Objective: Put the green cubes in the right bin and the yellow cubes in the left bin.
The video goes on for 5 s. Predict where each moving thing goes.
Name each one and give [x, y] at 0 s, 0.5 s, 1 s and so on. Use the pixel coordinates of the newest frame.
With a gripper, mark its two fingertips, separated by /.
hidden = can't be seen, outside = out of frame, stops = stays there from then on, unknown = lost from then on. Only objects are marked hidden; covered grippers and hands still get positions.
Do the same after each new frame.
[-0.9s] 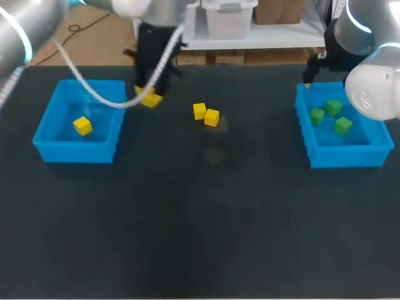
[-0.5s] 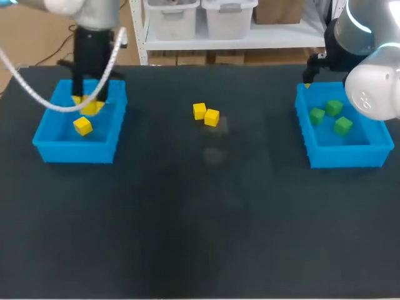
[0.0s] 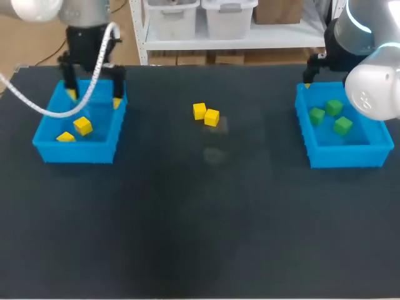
yellow cube: [199, 111] [199, 111] [199, 111] [199, 111] [199, 111] [199, 111] [197, 107] [187, 86] [165, 82] [125, 104] [96, 126]
robot's left gripper: [75, 100]/[111, 106] [150, 87]/[179, 105] [179, 92]/[200, 114] [187, 94]/[200, 117] [189, 101]/[200, 123] [192, 101]/[202, 123] [195, 107]/[199, 120] [195, 100]/[199, 108] [147, 56]/[155, 64] [78, 87]/[90, 93] [87, 80]/[110, 93]

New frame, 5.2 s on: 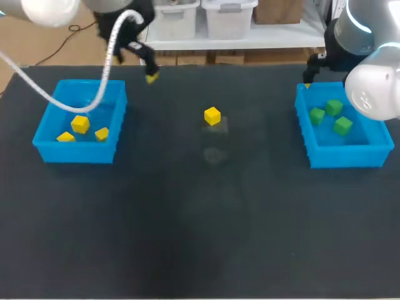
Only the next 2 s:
robot's left gripper: [121, 63]/[149, 79] [188, 83]/[207, 104] [203, 96]/[222, 114] [200, 107]/[219, 124] [202, 109]/[221, 126]

